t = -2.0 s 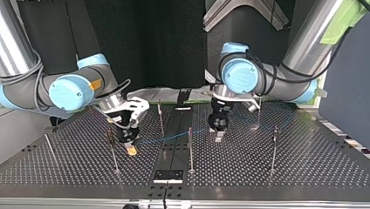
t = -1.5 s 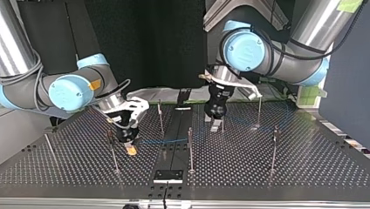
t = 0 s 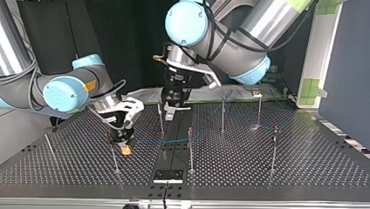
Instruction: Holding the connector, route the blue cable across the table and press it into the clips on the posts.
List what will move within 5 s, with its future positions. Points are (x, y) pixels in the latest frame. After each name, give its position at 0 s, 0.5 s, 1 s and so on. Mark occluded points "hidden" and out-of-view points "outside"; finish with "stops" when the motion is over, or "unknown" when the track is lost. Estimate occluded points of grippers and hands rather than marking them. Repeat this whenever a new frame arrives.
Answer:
robot's left gripper: (169, 114) (170, 122) (174, 143) (170, 143) (172, 144) (170, 136) (164, 135) (172, 145) (172, 144) (175, 144) (178, 136)

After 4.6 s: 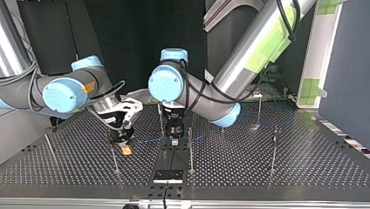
blue cable with connector: (220, 115) (220, 115) (221, 113) (221, 111) (220, 109) (220, 108) (219, 108) (218, 109) (217, 110) (215, 112) (214, 113)
robot's left gripper: (175, 144) (179, 134) (176, 122) (178, 114) (176, 99) (176, 96) (170, 101) (172, 104) (174, 111) (177, 120) (178, 114)
robot's right gripper: (131, 145) (134, 140) (138, 124) (140, 111) (142, 105) (141, 105) (141, 103) (138, 105) (134, 107) (130, 110) (127, 112)

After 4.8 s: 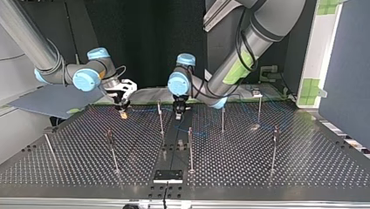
blue cable with connector: (214, 113) (213, 114) (212, 114) (211, 115) (210, 116) (209, 117) (209, 117) (209, 117) (209, 117) (208, 118) (207, 120)
robot's left gripper: (178, 116) (175, 114) (170, 107) (159, 96) (148, 95) (147, 93) (146, 101) (146, 106) (145, 105) (143, 106) (143, 107)
robot's right gripper: (127, 112) (128, 112) (126, 110) (122, 110) (117, 110) (116, 111) (117, 111) (117, 111) (116, 111) (117, 111) (111, 116)

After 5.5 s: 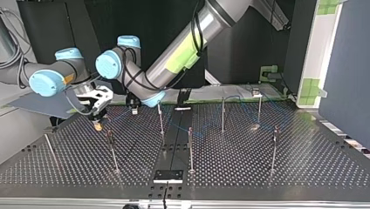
blue cable with connector: (205, 121) (203, 124) (200, 126) (199, 127) (198, 127) (197, 128) (196, 129) stops
robot's left gripper: (135, 113) (135, 118) (132, 124) (126, 131) (126, 129) (127, 130) (135, 144) (128, 144) (128, 140) (128, 133) (122, 130)
robot's right gripper: (103, 123) (96, 130) (86, 134) (82, 136) (85, 136) (81, 138) (83, 138) (79, 140) stops

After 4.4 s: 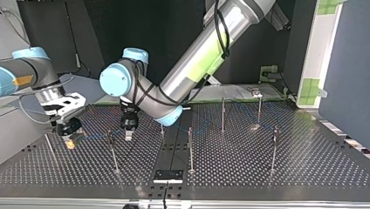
robot's left gripper: (129, 135) (121, 132) (130, 120) (149, 123) (168, 136) (157, 115) (162, 104) (167, 95) (173, 87) (179, 78) (185, 70)

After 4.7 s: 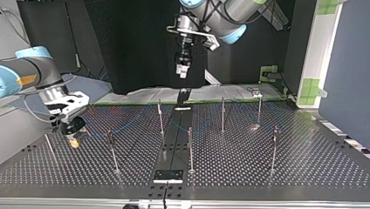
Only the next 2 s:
robot's left gripper: (181, 75) (187, 67) (190, 63) stops

